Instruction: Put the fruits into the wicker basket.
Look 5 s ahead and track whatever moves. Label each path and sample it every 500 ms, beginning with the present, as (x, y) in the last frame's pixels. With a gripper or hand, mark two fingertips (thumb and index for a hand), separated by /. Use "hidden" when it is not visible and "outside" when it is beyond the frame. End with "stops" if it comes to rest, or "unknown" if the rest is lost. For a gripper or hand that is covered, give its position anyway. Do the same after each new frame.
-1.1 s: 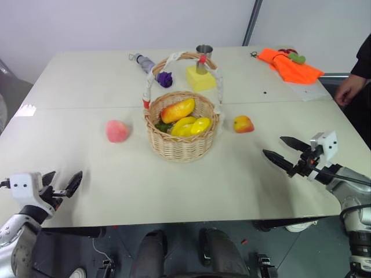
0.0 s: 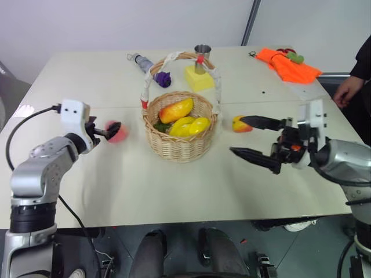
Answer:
pink peach: (117, 131) (117, 131) (118, 121) (174, 108) (161, 123) (161, 123) (161, 123) (161, 123) (161, 123) (161, 123) (216, 90)
red and yellow apple: (243, 124) (243, 124) (243, 124) (243, 124) (243, 124) (247, 119) (245, 115) (217, 114) (188, 114) (198, 112) (257, 92)
wicker basket: (182, 119) (182, 119) (182, 119) (182, 119) (182, 119) (182, 119) (182, 119) (182, 119) (182, 119) (182, 119) (243, 87)
left gripper: (121, 123)/(97, 117) (130, 134)/(108, 126) (131, 125)/(107, 116) (187, 116)/(165, 100) (177, 139)/(161, 118) (171, 149)/(156, 128) (165, 157)/(151, 135) (161, 154)/(146, 132) (156, 151)/(140, 130) (160, 145)/(144, 123) (169, 143)/(153, 122)
right gripper: (230, 148)/(239, 119) (216, 163)/(223, 129) (216, 167)/(222, 133) (222, 148)/(233, 122) (228, 129)/(245, 114) (238, 126)/(252, 114) (243, 125)/(253, 114) (221, 125)/(232, 109) (199, 126)/(212, 104) (206, 98)/(221, 92) (282, 89)/(286, 74)
human hand: (337, 104)/(342, 107) (334, 100)/(338, 104) (327, 93)/(331, 98) (331, 96)/(335, 101) (336, 102)/(341, 106) (342, 108)/(347, 112) (346, 113)/(350, 116) (344, 110)/(348, 114) stops

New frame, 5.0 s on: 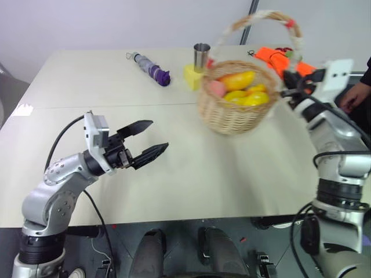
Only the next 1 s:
pink peach: (216, 90) (248, 90) (252, 89)
red and yellow apple: (257, 92) (287, 98) (288, 100)
wicker basket: (243, 87) (271, 91) (273, 92)
left gripper: (169, 143)/(153, 122) (153, 148)/(136, 131) (129, 152)/(110, 141)
right gripper: (282, 89)/(286, 74) (281, 111)/(295, 97) (257, 132)/(278, 118)
human hand: (342, 108)/(347, 112) outside (333, 104)/(338, 107)

